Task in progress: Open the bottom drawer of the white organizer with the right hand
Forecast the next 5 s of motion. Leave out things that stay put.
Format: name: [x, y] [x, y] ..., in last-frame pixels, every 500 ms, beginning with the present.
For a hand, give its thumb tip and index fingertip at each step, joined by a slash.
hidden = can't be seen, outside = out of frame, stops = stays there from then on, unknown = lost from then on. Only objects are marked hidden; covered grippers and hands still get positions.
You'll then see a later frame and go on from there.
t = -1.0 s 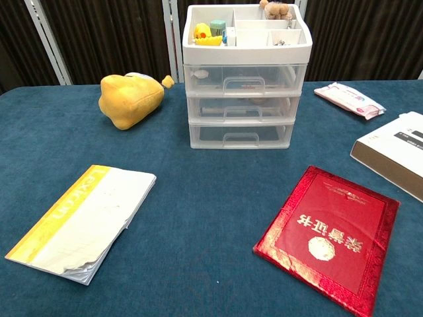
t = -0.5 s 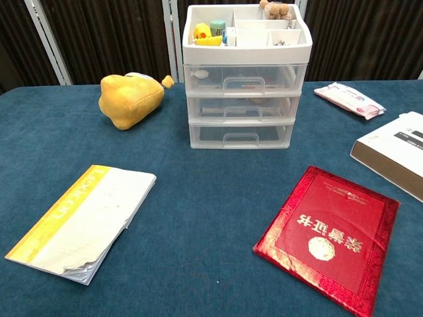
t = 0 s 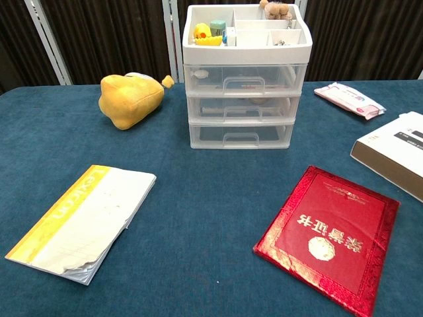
white drawer organizer: [244, 77] [244, 77] [244, 77] [244, 77] [244, 77] [243, 77] [240, 78] [235, 85] stops
clear plastic drawer: [240, 127] [240, 127] [240, 127] [240, 127] [240, 127] [239, 128] [236, 131] [231, 141] stops
white marker with blue cap: [235, 111] [235, 111] [235, 111] [235, 111] [235, 111] [235, 111] [232, 113] [225, 121] stops
black five-fingered robot hand: outside [313, 128]/[320, 157] [258, 147]/[253, 164] [243, 146]/[237, 155] [239, 143]/[231, 149] [240, 140]/[227, 142] [237, 142]/[221, 144] [231, 155]/[217, 159] [227, 156]/[220, 169] [233, 127]/[231, 153] [250, 136]/[260, 159]

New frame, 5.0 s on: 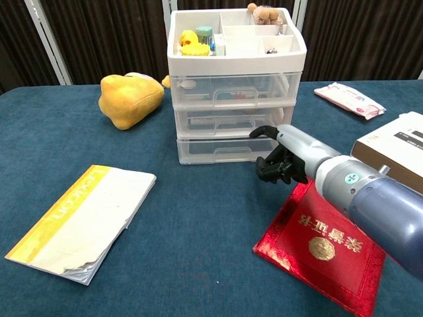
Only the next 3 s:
clear plastic drawer: [231, 141] [231, 141] [231, 143] [227, 151] [227, 165] [229, 176] [229, 180]
white marker with blue cap: [225, 121] [225, 121] [225, 122] [225, 134] [221, 162] [219, 187] [218, 197]
red certificate folder: [330, 236] [330, 236] [330, 236] [330, 236] [330, 236] [335, 242] [337, 244]
black five-fingered robot hand: [250, 136]/[260, 159] [250, 137]/[260, 159] [245, 144]/[256, 160] [238, 160]/[249, 167] [246, 176]/[260, 185] [247, 187]/[259, 200] [263, 158]/[271, 200]

